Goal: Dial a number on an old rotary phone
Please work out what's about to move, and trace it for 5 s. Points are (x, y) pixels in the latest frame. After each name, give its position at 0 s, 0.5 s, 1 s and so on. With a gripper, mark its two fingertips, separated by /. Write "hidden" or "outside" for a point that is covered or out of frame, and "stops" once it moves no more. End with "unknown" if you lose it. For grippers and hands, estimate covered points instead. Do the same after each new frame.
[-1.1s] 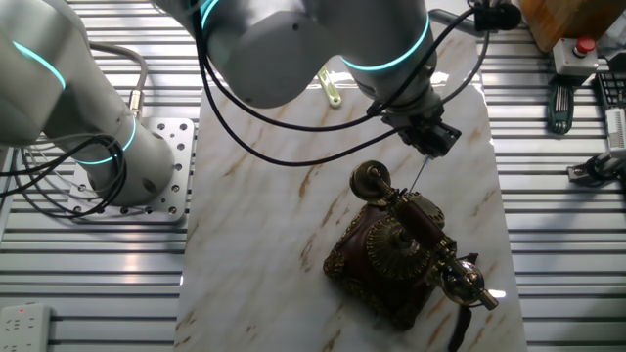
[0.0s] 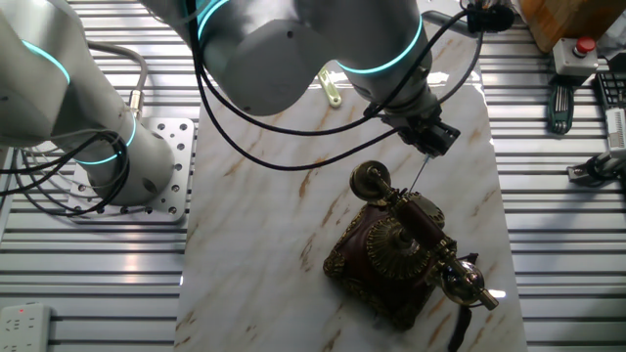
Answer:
thin metal probe with pale blue handle: (423, 167) (423, 168) (424, 169) (424, 168) (424, 169) (424, 169) (426, 170) (426, 170) (427, 168) (446, 169) (439, 154)
gripper: (428, 149)/(432, 151) (429, 151)/(433, 153) (431, 152)/(435, 154) (431, 151)/(435, 153) (432, 152)/(436, 154) (432, 151)/(435, 153) (434, 154)/(438, 156) (439, 154)/(442, 157) (435, 150)/(438, 152) (462, 150)/(466, 152) (448, 138)/(452, 141)

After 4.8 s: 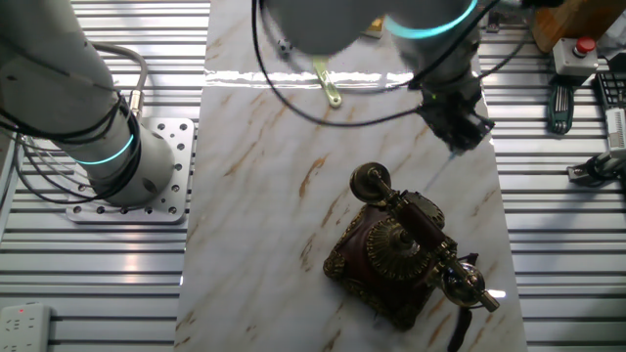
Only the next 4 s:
thin metal probe with pale blue handle: (444, 165) (437, 148) (438, 146) (431, 145) (408, 142) (398, 130) (394, 129) (395, 132) (392, 154)
gripper: (457, 147)/(461, 149) (458, 136)/(461, 139) (451, 133)/(454, 136) (437, 137)/(439, 140) (425, 134)/(427, 137) (413, 121)/(415, 125) (410, 118)/(412, 122) (410, 118)/(412, 121) (406, 110)/(417, 128)

